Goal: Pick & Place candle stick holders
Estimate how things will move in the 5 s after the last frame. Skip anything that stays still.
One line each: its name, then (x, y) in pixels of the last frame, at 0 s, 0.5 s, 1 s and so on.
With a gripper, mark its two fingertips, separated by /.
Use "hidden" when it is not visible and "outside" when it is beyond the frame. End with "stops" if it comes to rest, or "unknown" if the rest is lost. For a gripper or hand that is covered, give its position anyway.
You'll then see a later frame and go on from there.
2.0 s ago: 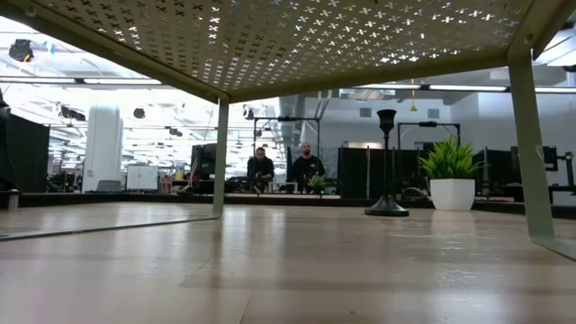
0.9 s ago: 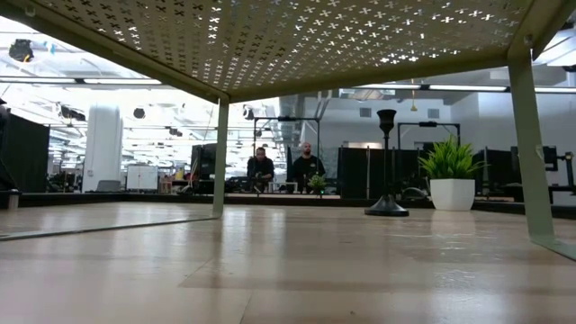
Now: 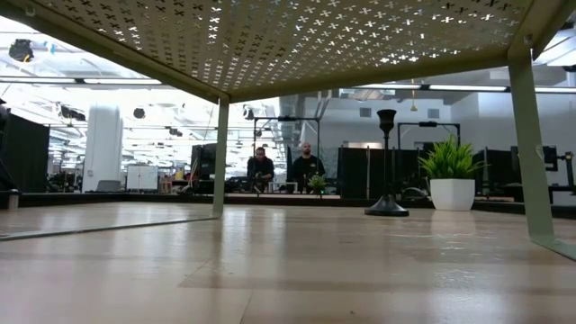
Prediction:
right gripper: outside outside outside outside outside outside outside outside outside (374, 162)/(392, 162) (370, 163)/(379, 162)

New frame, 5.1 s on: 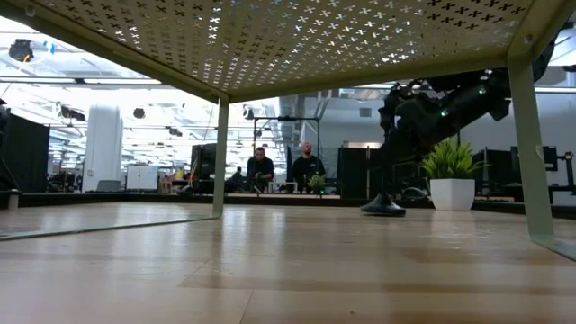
black candlestick holder: (384, 162) (381, 86) hidden hidden hidden hidden hidden hidden hidden hidden hidden
right gripper: (368, 163)/(374, 162) (361, 89)/(367, 88) outside outside outside outside outside outside outside outside outside

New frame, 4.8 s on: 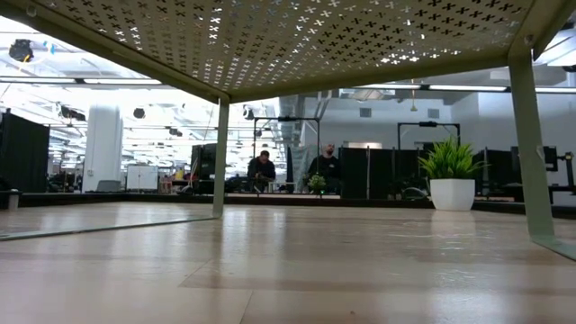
left gripper: outside outside (166, 59)/(164, 56) (167, 78)/(165, 74) (169, 99)/(168, 95) (171, 121)/(170, 116) (151, 59)/(149, 56) (121, 23)/(119, 20) (108, 18)/(106, 14) stops
right gripper: outside outside (464, 80)/(466, 76) (462, 90)/(463, 87) (459, 95)/(461, 91) stops

